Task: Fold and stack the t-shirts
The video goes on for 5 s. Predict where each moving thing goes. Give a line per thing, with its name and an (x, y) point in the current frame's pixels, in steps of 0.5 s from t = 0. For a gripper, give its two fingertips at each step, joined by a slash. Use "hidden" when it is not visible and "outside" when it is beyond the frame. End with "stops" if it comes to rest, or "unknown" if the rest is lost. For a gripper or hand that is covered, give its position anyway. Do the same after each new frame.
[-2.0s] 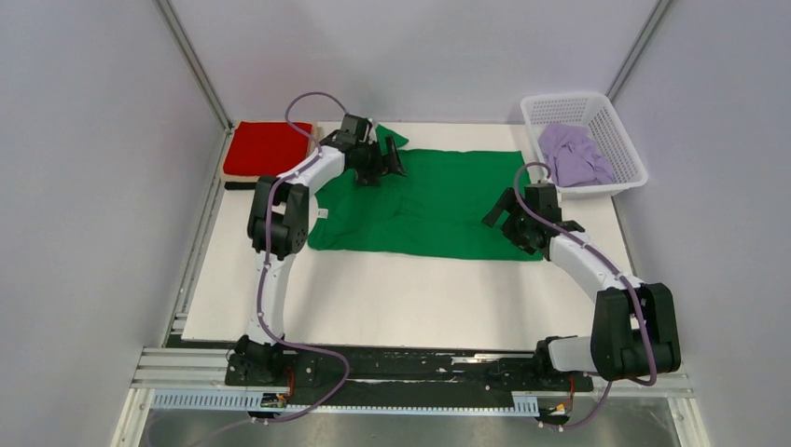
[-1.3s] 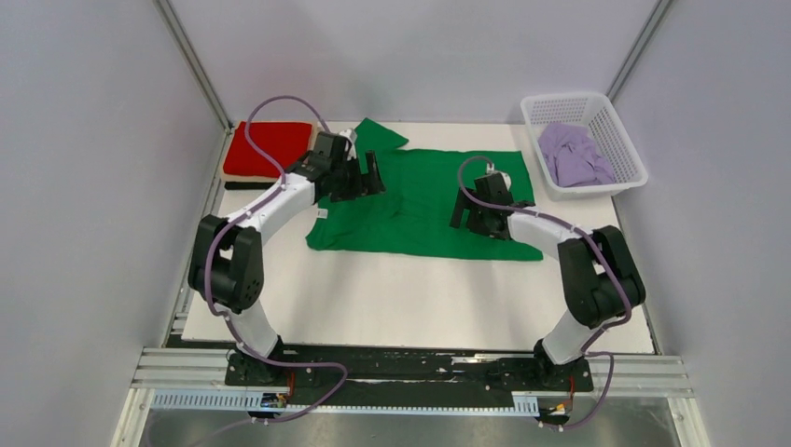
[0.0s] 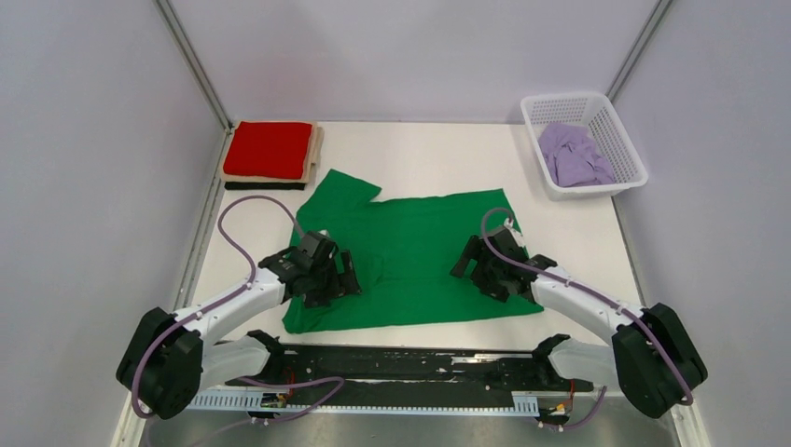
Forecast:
green t-shirt: (409, 257) (412, 270) stops
robot's left gripper: (330, 303)/(360, 292) (333, 306)/(364, 297) (330, 310)/(362, 300) (327, 213)/(360, 204) (336, 170)/(365, 167) (342, 179)/(363, 178) (347, 182)/(358, 181) (354, 182)/(354, 182) (354, 189)/(354, 189) stops
robot's right gripper: (452, 274)/(482, 291) (465, 295)/(494, 318) (473, 294)/(503, 316) (481, 250)/(512, 271) (493, 244)/(525, 264) (488, 250)/(520, 268) (487, 250)/(520, 268) (489, 249)/(521, 267) (502, 213)/(530, 232) (510, 198)/(531, 209) (519, 212)/(530, 218)

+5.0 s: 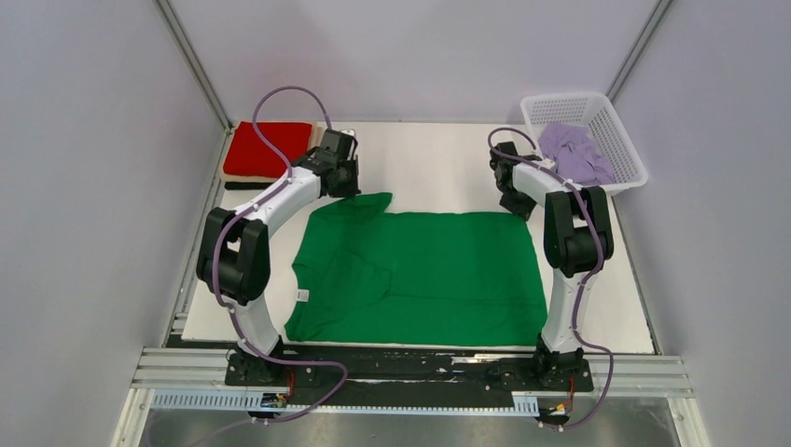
green t-shirt: (414, 275) (414, 276) (418, 283) (419, 292) (419, 296) (419, 296) (419, 296) (419, 296) (419, 296) (420, 295) (421, 285)
robot's left gripper: (356, 194)/(356, 194) (355, 197)/(355, 197) (349, 213)/(349, 213) (331, 247)/(331, 247) (322, 268)/(322, 268) (326, 308)/(336, 308) (333, 301)/(367, 301) (367, 288)/(399, 292) (380, 312)/(408, 325) (355, 284)/(386, 285) (336, 278)/(361, 262)
robot's right gripper: (520, 212)/(529, 218) (520, 215)/(522, 216) (523, 230)/(524, 231) (530, 240)/(532, 241) (532, 253)/(534, 254) (526, 286)/(541, 295) (530, 263)/(558, 292) (525, 251)/(553, 279) (509, 247)/(538, 270) (447, 254)/(475, 266) (441, 284)/(471, 292)

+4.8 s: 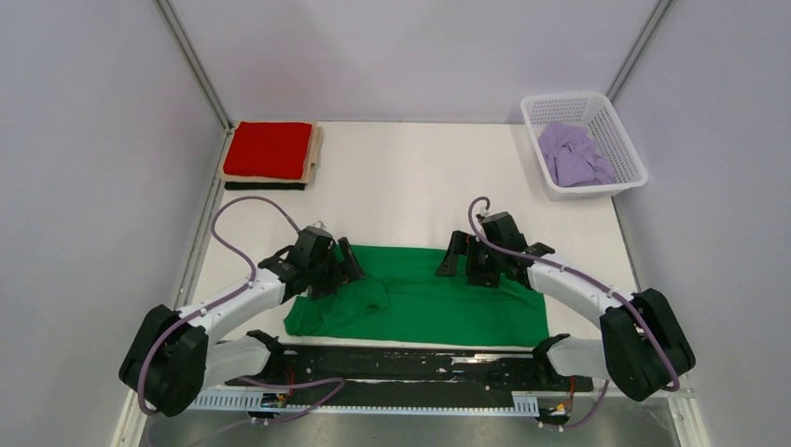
green t-shirt: (420, 294) (421, 266) (445, 227) (441, 218) (434, 225) (434, 225) (434, 225) (434, 225) (434, 226) (433, 230) (432, 236)
robot's left gripper: (336, 288)/(364, 274) (351, 230)/(373, 212) (410, 162)/(426, 145) (425, 144)/(436, 128) (421, 150)/(440, 138) (399, 253)/(428, 254) (383, 312)/(403, 312) (401, 321)/(405, 321) (396, 319)/(396, 319) (387, 321)/(387, 321) (381, 333)/(381, 333)
robot's right gripper: (437, 272)/(466, 280) (443, 278)/(473, 284) (457, 271)/(490, 278) (419, 289)/(448, 289) (413, 293)/(443, 292) (450, 301)/(474, 303) (465, 306)/(486, 308) (475, 308)/(483, 309) (482, 311)/(484, 311) (488, 322)/(491, 323) (484, 325)/(493, 328)

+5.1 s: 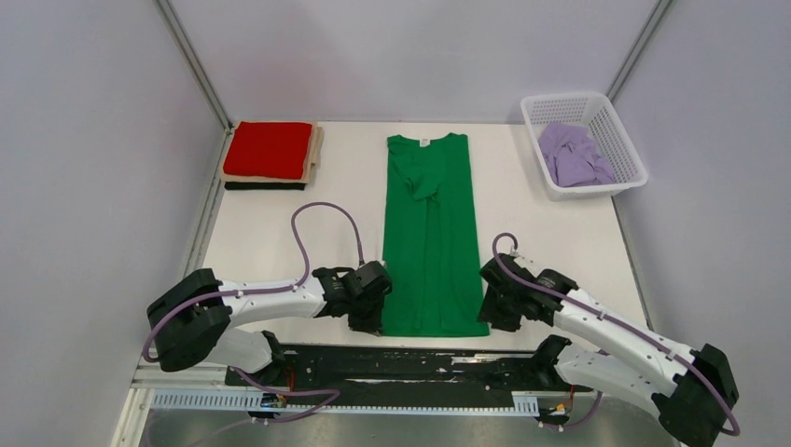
green t-shirt: (431, 237) (431, 237) (431, 231) (430, 217) (431, 203) stops
robot's left gripper: (381, 333)/(381, 333) (382, 334)/(382, 334) (391, 327)/(391, 327) (401, 258)/(401, 258) (399, 219)/(399, 219) (393, 199)/(393, 199) (385, 194)/(406, 187) (369, 207)/(395, 200) (364, 248)/(392, 243) (365, 251)/(392, 245) (379, 254)/(395, 250)
robot's right gripper: (480, 320)/(492, 324) (483, 330)/(493, 334) (477, 319)/(478, 319) (471, 265)/(472, 266) (476, 218)/(477, 219) (475, 204)/(476, 204) (466, 191)/(486, 199) (462, 200)/(491, 213) (440, 187)/(466, 197) (463, 185)/(491, 198) (474, 233)/(503, 248)

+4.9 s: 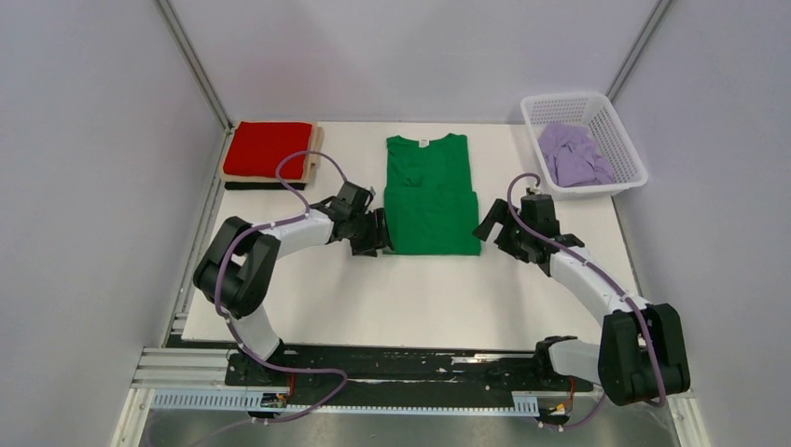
green t-shirt: (430, 198) (430, 198) (430, 198) (430, 199) (420, 220) (411, 239) (408, 231) (408, 226) stops
robot's left gripper: (377, 254)/(395, 250) (387, 252)/(390, 251) (389, 251)/(389, 251) (389, 251)/(389, 251) (372, 274)/(372, 274) (357, 263)/(357, 263) (350, 219)/(350, 219) (356, 190)/(356, 190) (368, 184)/(368, 184) (353, 176)/(379, 166) (376, 192)/(400, 181)
robot's right gripper: (474, 232)/(503, 247) (470, 234)/(497, 249) (472, 251)/(485, 260) (470, 249)/(475, 253) (464, 271)/(464, 271) (456, 271)/(457, 271) (459, 231)/(460, 231) (463, 207)/(463, 207) (466, 199)/(466, 200) (459, 175)/(478, 191) (434, 180)/(451, 197)

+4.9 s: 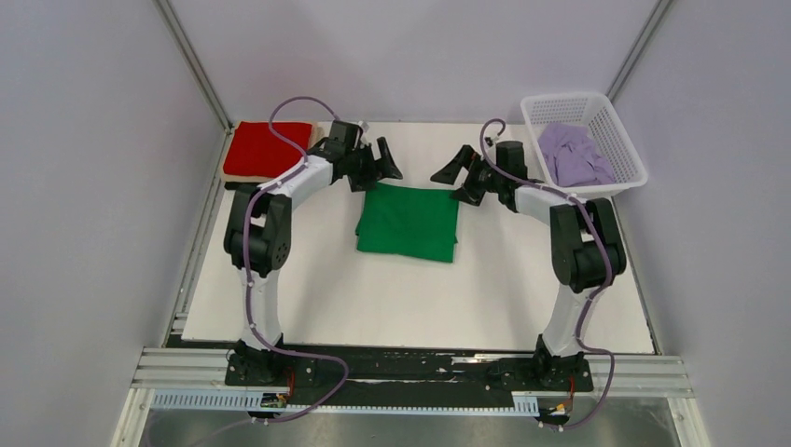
green t-shirt: (408, 222) (411, 238) (418, 275) (418, 275) (418, 275) (418, 270) (388, 246) (348, 185) (322, 145) (307, 123) (294, 99)
robot's left gripper: (376, 187)/(400, 176) (377, 209)/(401, 199) (370, 254)/(400, 248) (348, 270)/(381, 263) (361, 283)/(386, 277) (390, 270)/(390, 270) (355, 227)/(355, 227) (321, 159)/(321, 159) (306, 119)/(306, 119) (299, 107)/(299, 107) (290, 87)/(290, 87)
robot's right gripper: (434, 177)/(451, 192) (435, 193)/(454, 210) (447, 229)/(473, 246) (497, 233)/(522, 255) (510, 245)/(537, 268) (515, 245)/(543, 269) (517, 246)/(546, 271) (521, 245)/(549, 271) (521, 245)/(550, 271) (520, 244)/(549, 269) (514, 247)/(544, 270)

